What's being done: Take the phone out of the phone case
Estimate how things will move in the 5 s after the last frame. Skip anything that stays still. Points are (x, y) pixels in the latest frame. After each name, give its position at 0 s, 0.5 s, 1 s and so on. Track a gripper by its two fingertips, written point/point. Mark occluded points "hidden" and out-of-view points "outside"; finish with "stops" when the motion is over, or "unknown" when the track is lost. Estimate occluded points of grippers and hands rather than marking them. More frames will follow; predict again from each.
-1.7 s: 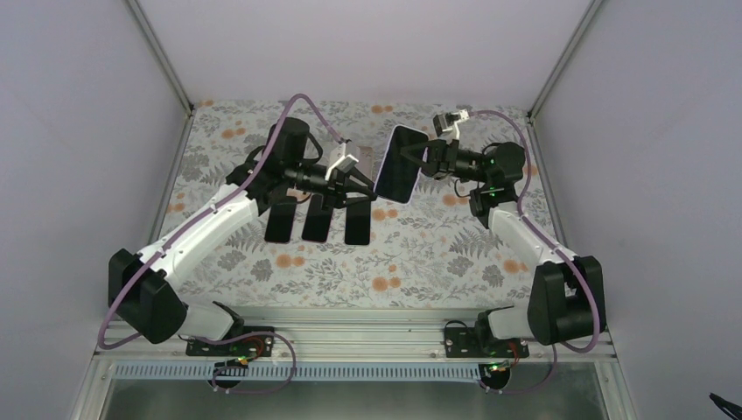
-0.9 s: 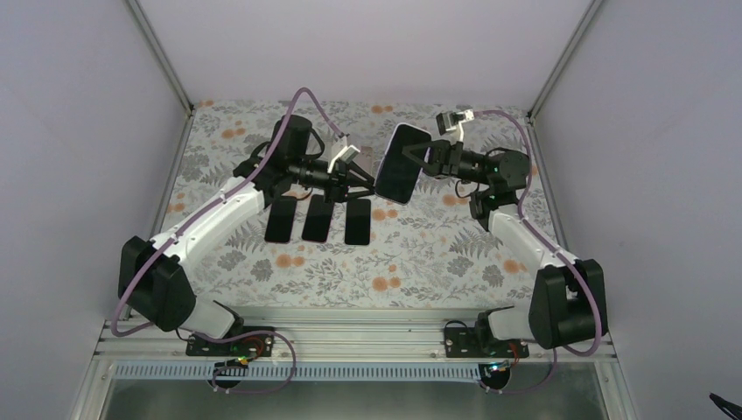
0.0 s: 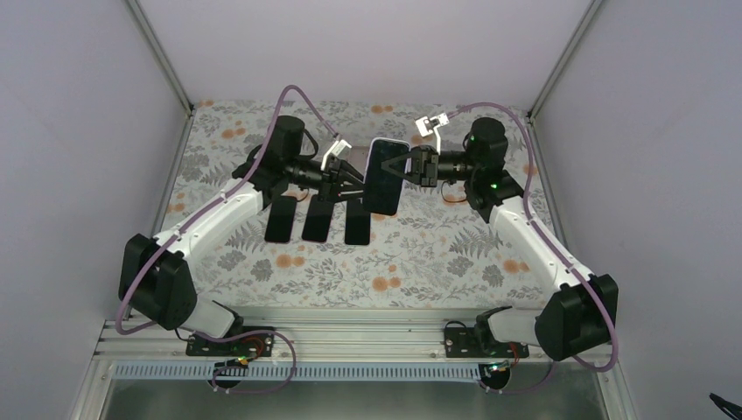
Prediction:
black smartphone: (386, 176) (383, 179) (372, 166) (365, 161) (357, 155) (357, 155) (357, 156) (356, 156) (355, 157) (357, 154) (363, 137)
lavender phone case: (386, 176) (383, 179) (372, 166) (365, 161) (357, 156) (357, 156) (357, 157) stops
robot's left gripper: (371, 185)/(370, 191) (370, 192)/(369, 193) (362, 183)/(362, 183) (359, 177)/(359, 178) (352, 171)/(353, 170) (348, 170)/(349, 169) stops
robot's right gripper: (381, 166)/(381, 165) (379, 168)/(379, 168) (386, 156)/(386, 155) (395, 142)/(405, 128) (365, 170)/(383, 141) (355, 193)/(367, 168) (355, 185)/(365, 162) (356, 176)/(365, 155) (358, 169)/(361, 160) (359, 162)/(360, 161) (365, 147)/(365, 145)

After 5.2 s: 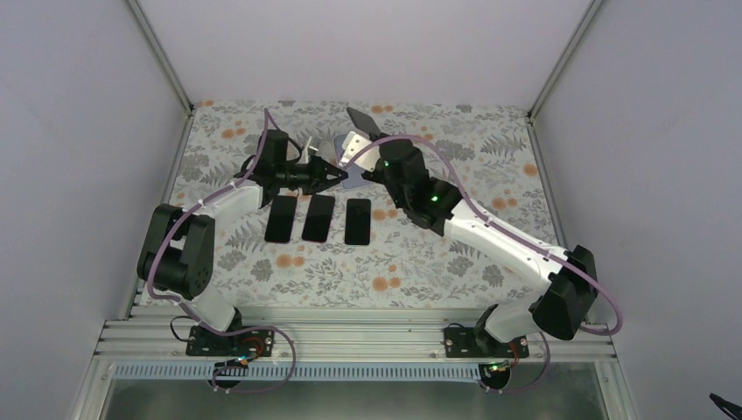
black smartphone: (366, 125) (380, 102) (389, 92) (396, 88) (395, 91) (395, 92) (399, 88) (406, 82) (409, 88) (404, 97) (397, 108)
lavender phone case: (352, 161) (358, 153) (376, 151) (393, 157) (396, 161) (395, 164) stops
robot's left gripper: (345, 177)/(347, 176) (352, 162)/(354, 161) (367, 164)/(369, 163) (386, 171)/(388, 170) (390, 175)/(392, 174) (388, 175)/(397, 171) (382, 163)/(400, 158) (353, 147)/(372, 142) (335, 106)/(349, 101) (342, 115)/(351, 107) (357, 126)/(366, 118)
robot's right gripper: (372, 136)/(373, 135) (395, 117)/(396, 116) (407, 110)/(408, 108) (413, 103)/(415, 102) (412, 106)/(414, 105) (411, 107)/(413, 106) (412, 107)/(413, 106) (425, 97)/(427, 96) (420, 101)/(421, 100) (401, 118)/(402, 117) (396, 128)/(397, 127)

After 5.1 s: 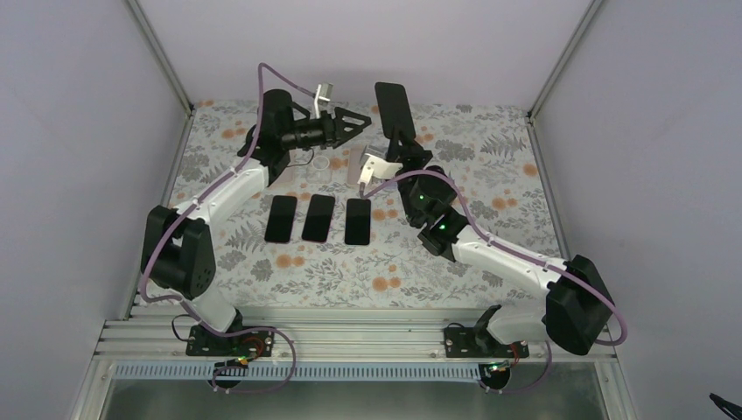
black smartphone: (395, 111) (392, 122) (388, 131) (385, 138) (372, 140) (357, 166) (376, 210) (390, 220) (394, 222) stops
robot's left gripper: (362, 129)/(370, 121) (369, 132)/(375, 125) (378, 139)/(382, 133) (382, 141)/(383, 139) (374, 141)/(375, 140) (347, 163)/(349, 162) (374, 214)/(375, 213) (389, 222)/(390, 221) (391, 224)/(396, 221) (386, 223)/(406, 212) (373, 202)/(399, 196)
robot's right gripper: (396, 129)/(396, 128) (394, 140)/(394, 139) (389, 146)/(389, 146) (387, 158)/(387, 157) (388, 170)/(399, 146) (396, 177)/(418, 143) (407, 169)/(438, 138) (411, 170)/(443, 140) (410, 171)/(442, 141) (410, 172)/(441, 142) (410, 160)/(444, 132)

